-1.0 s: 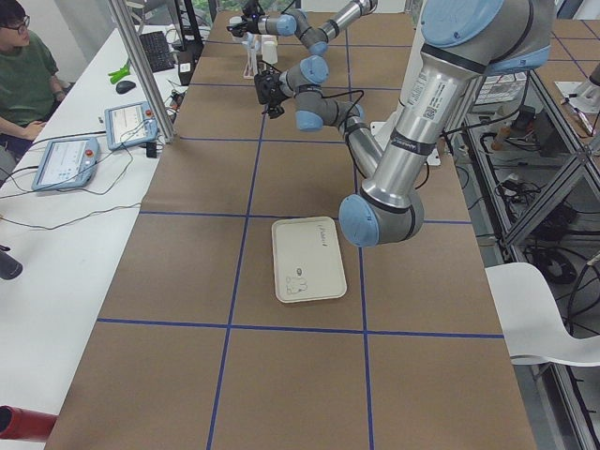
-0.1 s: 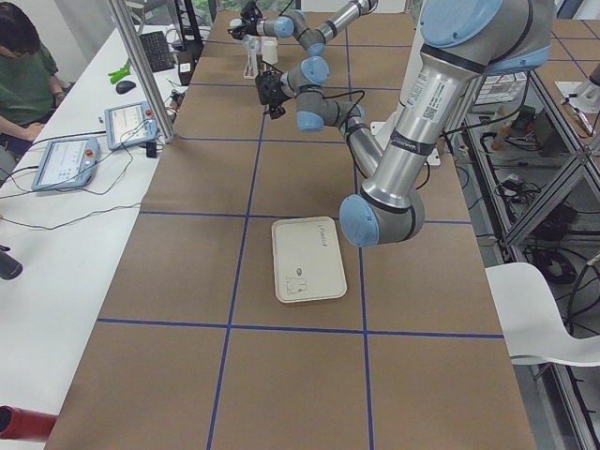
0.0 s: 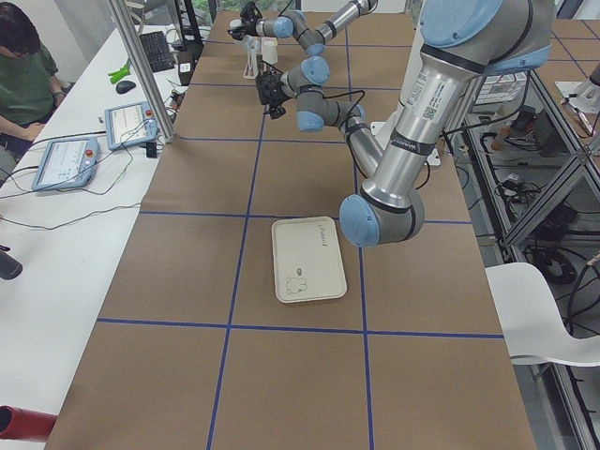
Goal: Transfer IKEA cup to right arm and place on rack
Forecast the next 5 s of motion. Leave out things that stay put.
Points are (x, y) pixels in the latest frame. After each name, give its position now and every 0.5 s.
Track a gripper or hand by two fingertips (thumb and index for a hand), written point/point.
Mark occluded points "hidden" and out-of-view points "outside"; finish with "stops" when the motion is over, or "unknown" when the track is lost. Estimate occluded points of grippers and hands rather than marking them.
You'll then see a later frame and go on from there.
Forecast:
robot's left gripper: (265, 113)/(259, 89) (265, 114)/(259, 90) (266, 116)/(260, 92) (267, 115)/(261, 91) (268, 111)/(263, 86) (259, 121)/(255, 96) (241, 148)/(242, 126) (237, 191)/(244, 172) (246, 221)/(257, 201) (253, 244)/(265, 221) (253, 277)/(264, 251)
robot's right gripper: (230, 33)/(237, 24) (231, 36)/(237, 26) (233, 40)/(239, 30) (234, 45)/(242, 32) (229, 37)/(237, 25) (228, 16)/(234, 3) (240, 16)/(243, 1) (258, 11)/outside (275, 3)/outside (288, 0)/outside (294, 5)/outside

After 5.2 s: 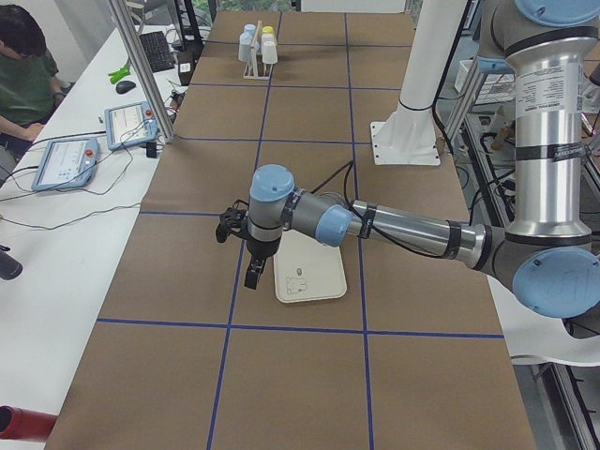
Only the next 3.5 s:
hand on the left: (40, 124)/(44, 128) (40, 124)/(44, 128) (40, 124)/(44, 128) (44, 120)/(47, 124) (48, 115)/(52, 118) (53, 110)/(57, 113) (52, 111)/(55, 114) outside
robot's left gripper: (252, 288)/(264, 261) (254, 321)/(267, 291) (257, 326)/(269, 295) (259, 323)/(269, 291) (259, 324)/(269, 292) (256, 326)/(267, 294) stops
robot's right gripper: (295, 8)/outside (304, 10)/(301, 2) stops

